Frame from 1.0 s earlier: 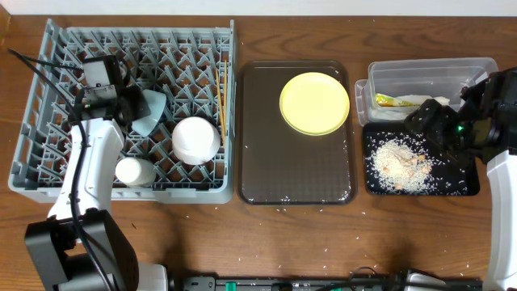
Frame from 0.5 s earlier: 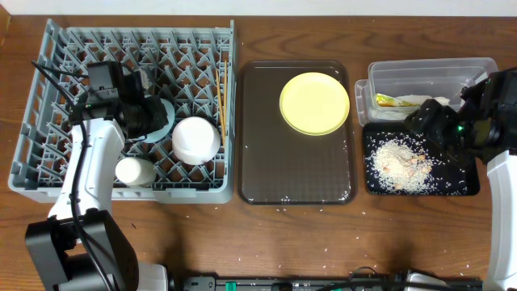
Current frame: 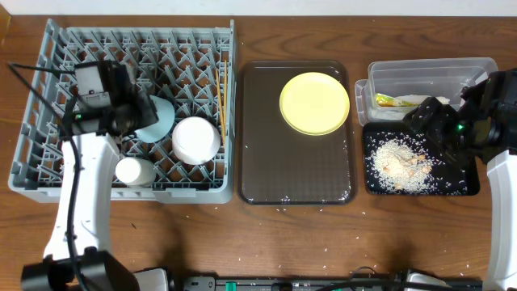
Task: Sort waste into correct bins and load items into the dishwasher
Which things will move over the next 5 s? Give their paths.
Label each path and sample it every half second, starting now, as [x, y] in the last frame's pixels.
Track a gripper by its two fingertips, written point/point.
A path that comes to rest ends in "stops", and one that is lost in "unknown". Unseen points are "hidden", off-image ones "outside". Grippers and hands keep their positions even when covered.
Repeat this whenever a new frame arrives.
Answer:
yellow plate: [314, 103] [314, 103] [314, 103] [309, 108] [297, 120] [292, 124] [288, 126] [255, 110] [222, 94] [189, 78] [189, 78]
robot's left gripper: [145, 110]/[146, 110] [154, 121]/[156, 121] [144, 119]/[159, 114] [198, 137]/[231, 140] [213, 128]/[245, 133] [234, 124]/[264, 123] [261, 124]/[264, 124] [201, 94]/[205, 95] [177, 69]/[181, 69] [179, 69]/[191, 71] [177, 73]/[219, 79]
robot's right gripper: [407, 118]/[438, 145] [403, 119]/[435, 144] [331, 119]/[363, 120] [315, 117]/[339, 128] [324, 136]/[324, 136] [341, 111]/[341, 111] [323, 117]/[324, 117] [328, 118]/[357, 116] stops

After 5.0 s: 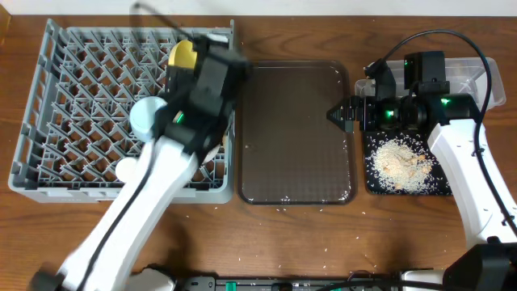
robot's left gripper: [177, 73]/[219, 79] [196, 101]/[243, 113] [170, 99]/[216, 93] [140, 148]/[182, 144] [138, 164]/[176, 158] [144, 167]/[181, 162] stops
robot's right gripper: [329, 114]/[360, 115] [331, 114]/[363, 114] [332, 114]/[364, 114] [332, 114]/[364, 114] [332, 114]/[364, 114] [332, 114]/[364, 114] [332, 114]/[364, 114] [350, 121]/[392, 102] [378, 162]/[427, 152] [373, 168]/[419, 160] [372, 170]/[418, 161]

